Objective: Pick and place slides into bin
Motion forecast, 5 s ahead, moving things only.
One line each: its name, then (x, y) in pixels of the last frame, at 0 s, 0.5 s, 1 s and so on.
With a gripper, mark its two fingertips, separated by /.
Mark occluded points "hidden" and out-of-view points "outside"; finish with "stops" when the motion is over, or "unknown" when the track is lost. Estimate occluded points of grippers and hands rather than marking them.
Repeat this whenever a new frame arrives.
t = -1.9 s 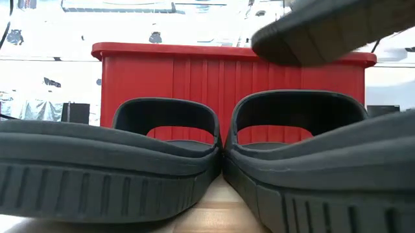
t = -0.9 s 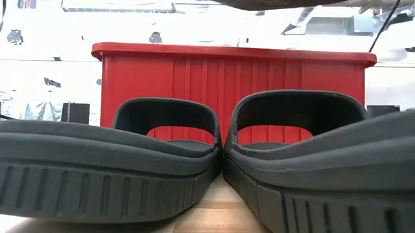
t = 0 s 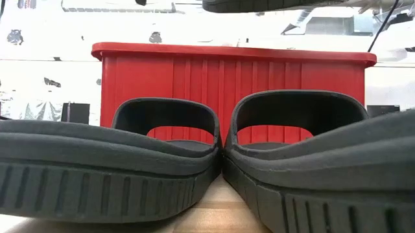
black slide sandal: (276, 0) (271, 0) (269, 0) (269, 0) (269, 0) (273, 0) (271, 0) (260, 1) (241, 5) (214, 9) (186, 13)
robot's left gripper: outside outside (198, 0)/outside outside (215, 8)/outside outside outside outside outside outside outside

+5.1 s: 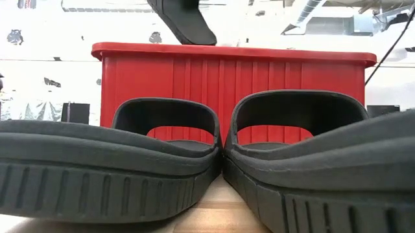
black slide sandal: (180, 14) (162, 34) (167, 47) (166, 49) (164, 50) (160, 56) hidden hidden hidden hidden hidden
robot's left gripper: outside (156, 23)/(156, 22) (165, 40)/(165, 39) (163, 39)/(163, 38) (164, 41)/(164, 39) (162, 49)/(162, 48) (160, 60)/(160, 59) (160, 65)/(160, 64) stops
robot's right gripper: outside (333, 6)/(325, 13) (315, 21)/(312, 26) (311, 25)/(309, 29) stops

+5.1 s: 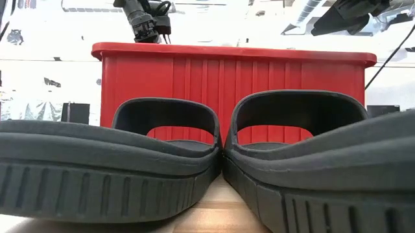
robot's left gripper: (159, 65)/(159, 64) (162, 70)/(162, 70) (157, 98)/(157, 98) (158, 100)/(157, 99) (158, 100)/(157, 100) (156, 101)/(155, 100) (156, 94)/(155, 95) (174, 52)/(176, 49) outside outside outside

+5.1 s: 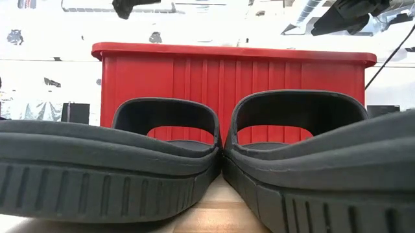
black slide sandal: (324, 167) (324, 167) (324, 167) (324, 167) (324, 167) (324, 167) (324, 167) (325, 168) (323, 167) (319, 162) (318, 160)
robot's left gripper: outside (144, 10)/outside (135, 27)/(124, 13) (136, 8)/outside (137, 6)/outside stops
robot's right gripper: (311, 24)/(309, 29) (305, 13)/(305, 22) (301, 4)/(301, 14) (313, 21)/(311, 35) (336, 43)/(326, 63) (350, 48)/(327, 78) (350, 99)/(332, 115) (329, 90)/(317, 109) (316, 94)/(309, 110) (300, 105)/(299, 112) (294, 138)/(294, 138)

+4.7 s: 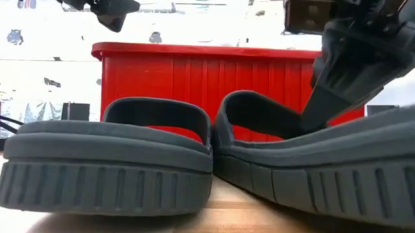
black slide sandal: (318, 159) (318, 160) (327, 97) hidden hidden hidden (230, 0) (242, 12) (240, 39) (241, 63) hidden
robot's left gripper: (137, 4)/outside (136, 4)/outside (136, 4)/outside (136, 5)/outside (136, 5)/outside (136, 5)/outside (136, 5)/outside (131, 12)/outside (131, 12)/outside (126, 7)/outside (126, 7)/outside
robot's right gripper: (295, 130)/(295, 131) (295, 137)/(295, 137) (314, 87)/(314, 87) (310, 8)/(310, 8) outside outside outside (247, 5)/(247, 5) (244, 34)/(244, 34) (242, 63)/(242, 63) (248, 83)/(248, 83)

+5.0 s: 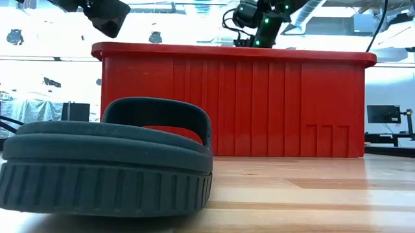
robot's right gripper: (248, 83)/(248, 83) (251, 96)/(251, 96) (252, 99)/(252, 99) (252, 99)/(252, 99) (250, 98)/(250, 98) (252, 103)/(252, 103) (259, 117)/(259, 117) (259, 120)/(259, 120) (257, 121)/(262, 120) (251, 111)/(257, 109) (253, 85)/(258, 83)

